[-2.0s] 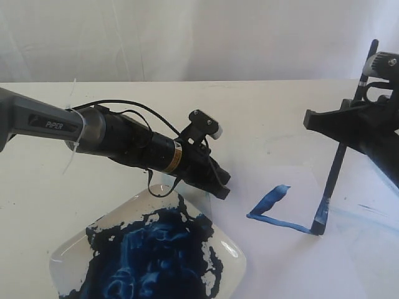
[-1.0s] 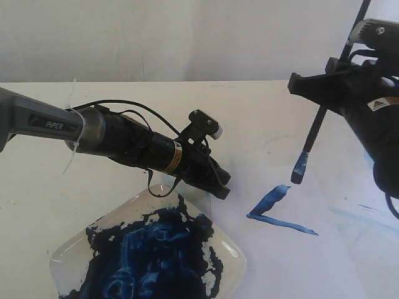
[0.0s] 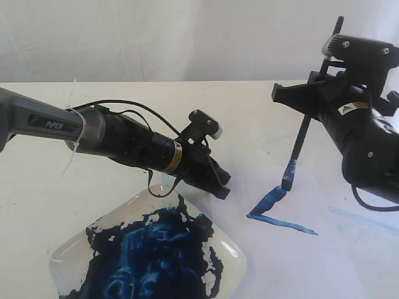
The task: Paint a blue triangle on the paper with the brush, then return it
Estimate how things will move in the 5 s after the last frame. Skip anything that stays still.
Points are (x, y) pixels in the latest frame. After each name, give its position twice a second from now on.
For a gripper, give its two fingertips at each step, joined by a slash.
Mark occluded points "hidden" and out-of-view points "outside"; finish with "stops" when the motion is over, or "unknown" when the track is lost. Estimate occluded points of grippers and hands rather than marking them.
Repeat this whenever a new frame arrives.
black paintbrush: (312, 104) (317, 109) (323, 108) (323, 102) (320, 100) (318, 108) (322, 113) (327, 121) (332, 131) (345, 142) (351, 144)
robot's right gripper: (310, 77)/(318, 78) (316, 82)/(323, 83) (319, 84)/(326, 85) (325, 70)/(333, 71) (321, 72)/(328, 74) (319, 78)/(327, 80) (320, 86)/(327, 88) (329, 94)/(337, 95) (334, 102)/(342, 104) (347, 111)/(355, 113) (354, 108)/(362, 110)

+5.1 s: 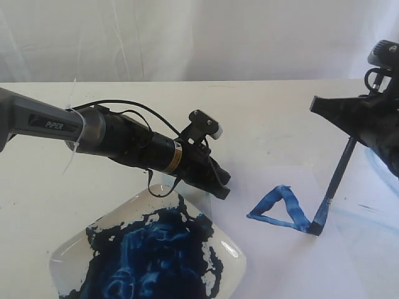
black paintbrush: (352, 143) (353, 120) (355, 110) (371, 111) (371, 128) (365, 126) (330, 140) (296, 155) (265, 179) (248, 188) (198, 195)
robot's left gripper: (233, 184)/(235, 185) (233, 184)/(235, 185) (233, 184)/(235, 185) (233, 184)/(235, 185) (232, 183)/(233, 184) (149, 61)/(150, 60) outside (19, 0)/(22, 2) (35, 29)/(38, 31) (47, 71)/(50, 73) (36, 65)/(39, 66)
robot's right gripper: (355, 107)/(363, 109) (358, 86)/(366, 89) (358, 52)/(367, 55) (397, 36)/outside (393, 60)/outside (378, 66)/(387, 69) (336, 88)/(343, 91) (311, 90)/(317, 96) (273, 118)/(278, 124) (263, 132)/(268, 137) (213, 146)/(217, 152)

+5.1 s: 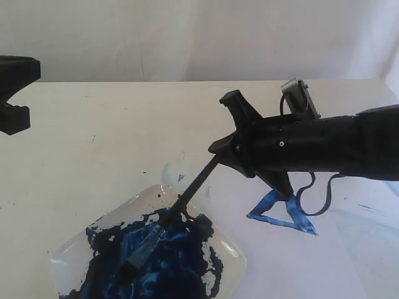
black paintbrush: (186, 197) (184, 207) (182, 217) (180, 225) (180, 225) (180, 226) stops
robot's left gripper: (36, 65)/(39, 66) (39, 66)/(41, 68) (42, 68)/(44, 69) (42, 68)/(45, 70) (45, 70)/(48, 71) (46, 70)/(49, 72) (46, 70)/(49, 72) (49, 72)/(51, 73) (44, 69)/(46, 71) (35, 65)/(38, 66) (35, 65)/(38, 67)
robot's right gripper: (212, 150)/(216, 157) (213, 154)/(218, 159) (204, 178)/(209, 184) (205, 187)/(210, 192) (205, 187)/(210, 192) (208, 191)/(213, 196) (204, 196)/(209, 202) (205, 189)/(218, 201) (244, 164)/(244, 164) (255, 139)/(255, 139) (255, 139)/(255, 139)

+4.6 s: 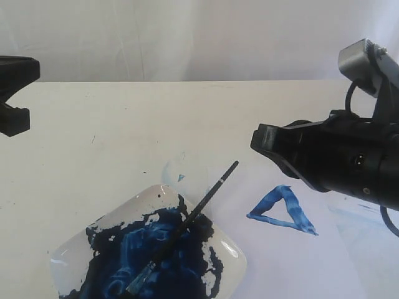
robot's left gripper: (35, 65)/(38, 66) (35, 65)/(38, 67) outside outside outside outside outside outside outside outside outside

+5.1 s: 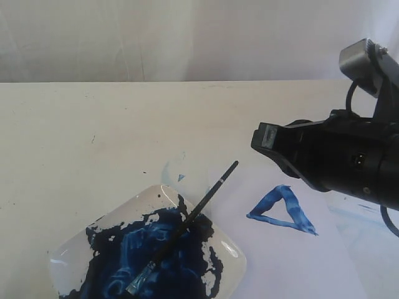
robot's right gripper: (255, 138)/(255, 138) (255, 138)/(255, 138) (270, 117)/(270, 117) outside outside outside outside outside outside outside outside

